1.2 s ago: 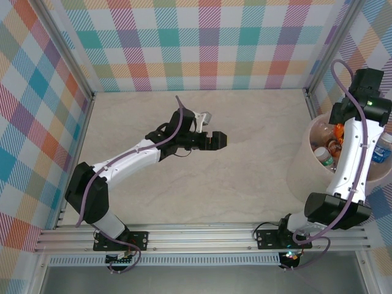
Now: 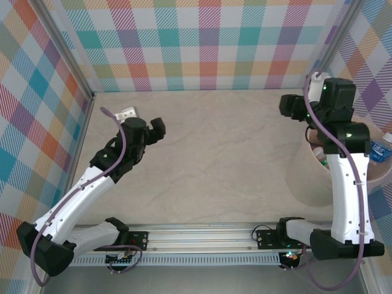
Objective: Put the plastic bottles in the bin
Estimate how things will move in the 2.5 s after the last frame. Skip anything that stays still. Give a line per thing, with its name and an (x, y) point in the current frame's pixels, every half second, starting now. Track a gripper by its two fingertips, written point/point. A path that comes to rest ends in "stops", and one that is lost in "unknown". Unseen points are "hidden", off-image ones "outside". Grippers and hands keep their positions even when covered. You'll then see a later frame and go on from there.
robot's left gripper: (134, 130)/(157, 121) (93, 153)/(115, 138) (90, 160)/(110, 146) (114, 152)/(135, 146) (119, 150)/(140, 146) (119, 150)/(140, 146)
robot's right gripper: (286, 99)/(306, 100) (245, 116)/(263, 114) (245, 138)/(264, 134) (251, 142)/(270, 139) (253, 145)/(272, 142) (257, 142)/(277, 141)

